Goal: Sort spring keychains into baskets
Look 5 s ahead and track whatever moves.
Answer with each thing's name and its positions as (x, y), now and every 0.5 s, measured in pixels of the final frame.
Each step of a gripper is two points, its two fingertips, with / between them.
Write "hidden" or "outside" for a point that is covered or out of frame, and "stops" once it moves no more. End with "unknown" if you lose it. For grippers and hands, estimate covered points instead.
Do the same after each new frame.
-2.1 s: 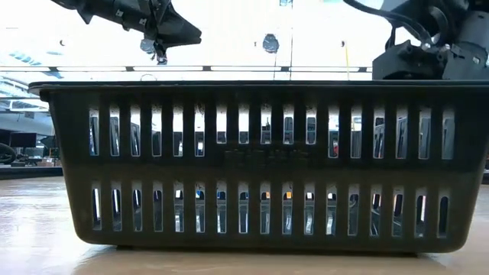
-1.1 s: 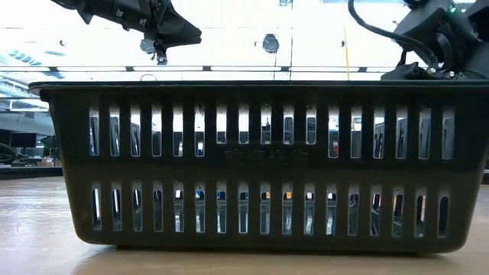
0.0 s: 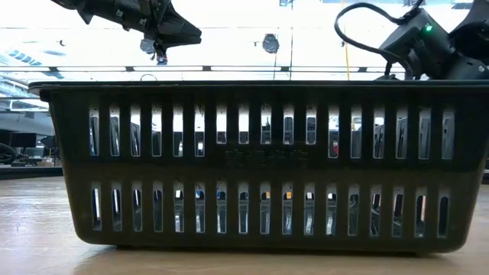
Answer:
robot's left gripper: (200, 40)/(200, 34) (200, 40)/(200, 34) (200, 40)/(200, 34) (200, 40)/(200, 34) (201, 39)/(201, 33) (206, 29)/(206, 22) (232, 28)/(231, 24) (241, 23)/(239, 16) (255, 25)/(254, 15) (256, 25)/(255, 14) (258, 30)/(258, 19)
robot's right gripper: (366, 190)/(366, 190) (345, 178)/(345, 178) (330, 166)/(330, 166) (308, 142)/(308, 142) (290, 103)/(290, 103) (271, 56)/(271, 56) (267, 31)/(267, 31) (268, 26)/(268, 27) stops

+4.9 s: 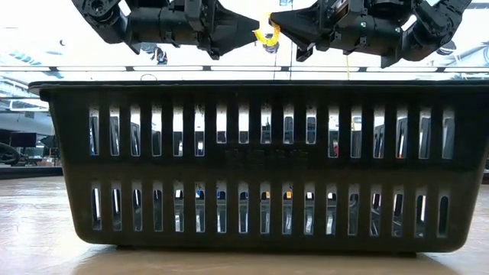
yellow spring keychain: (266, 29) (266, 26) (265, 26) (260, 29) (256, 33) (252, 37) (250, 41) (248, 45) (213, 64) (166, 74) hidden
robot's left gripper: (258, 32)/(258, 22) (258, 30)/(258, 20) (258, 29)/(258, 21) (258, 28)/(257, 20) (258, 27)/(257, 23) (256, 27)/(256, 26) (250, 27)/(250, 26) (250, 35)/(250, 35) (215, 62)/(216, 62) (160, 75)/(160, 75) (125, 111)/(126, 112)
robot's right gripper: (268, 23)/(268, 23) (269, 18)/(269, 18) (266, 20)/(266, 20) (255, 28)/(255, 29) (255, 28)/(255, 29) (254, 30)/(254, 32) (259, 32)/(258, 43) (281, 32)/(279, 43) (287, 35)/(285, 46) stops

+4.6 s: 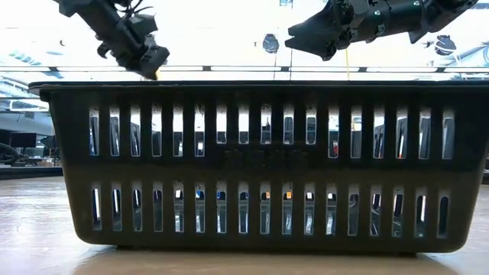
robot's left gripper: (153, 80)/(154, 80) (122, 116)/(123, 117) (113, 126)/(117, 127) (113, 126)/(117, 127) (112, 127)/(116, 127) (103, 128)/(114, 130) (115, 129)/(128, 131) (180, 96)/(185, 91) (189, 85)/(193, 79) stops
robot's right gripper: (287, 35)/(285, 46) (286, 33)/(284, 44) (286, 34)/(284, 44) (286, 34)/(284, 44) (286, 34)/(284, 44) (287, 35)/(284, 45) (287, 35)/(284, 45) (295, 26)/(285, 39) (331, 121)/(303, 118) (316, 142)/(285, 143) (287, 145)/(287, 145)

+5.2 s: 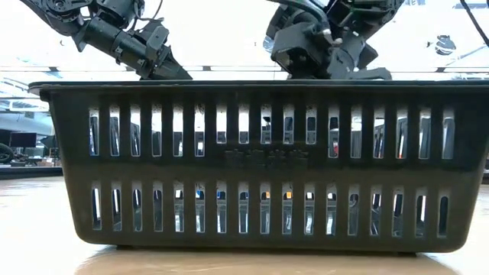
yellow spring keychain: (286, 196) (286, 196) (296, 196) (307, 196) (309, 196) hidden hidden hidden hidden hidden hidden
robot's right gripper: (277, 152)/(277, 152) (276, 176)/(276, 176) (296, 192)/(296, 192) (334, 197)/(334, 197) (352, 194)/(352, 194) (339, 190)/(337, 188) (335, 173)/(329, 168) (335, 171)/(329, 165) (321, 169)/(318, 164) (321, 178)/(320, 176) (333, 190)/(331, 189)

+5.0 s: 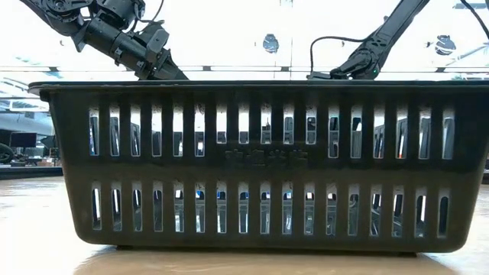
yellow spring keychain: hidden hidden (289, 133) (270, 101) (255, 70) (257, 67) (258, 62) (256, 61) (254, 62) (251, 62) (249, 66)
robot's left gripper: (187, 88)/(190, 83) (187, 88)/(190, 83) (187, 88)/(190, 83) (188, 85)/(192, 81) (201, 83)/(204, 77) (234, 59)/(231, 55) (247, 55)/(244, 45) (257, 55)/(254, 51) (256, 57)/(255, 54) (255, 56)/(255, 56) (254, 62)/(254, 62)
robot's right gripper: (333, 190)/(331, 189) (326, 181)/(326, 181) (292, 134)/(292, 134) (261, 92)/(261, 92) (252, 67)/(252, 67) (258, 62)/(258, 62) (256, 54)/(255, 54) (256, 56)/(256, 56) (256, 56)/(256, 57) (256, 57)/(256, 57) (255, 65)/(253, 69)

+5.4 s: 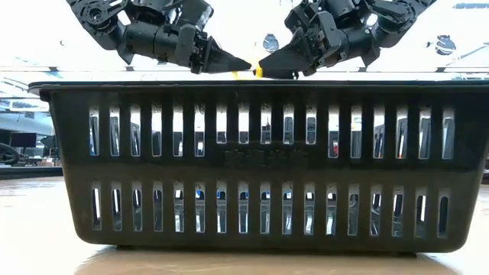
robot's left gripper: (251, 63)/(250, 63) (248, 59)/(248, 59) (247, 58)/(247, 58) (247, 58)/(247, 58) (223, 85)/(224, 85) (188, 88)/(188, 88) (160, 112)/(161, 112) (117, 120)/(117, 121) (115, 126)/(115, 126) (103, 139)/(103, 139) (105, 139)/(106, 140)
robot's right gripper: (259, 66)/(254, 74) (279, 64)/(275, 70) (300, 35)/(296, 42) (301, 32)/(297, 39) (301, 33)/(297, 39) (301, 34)/(297, 41) (301, 35)/(297, 42) stops

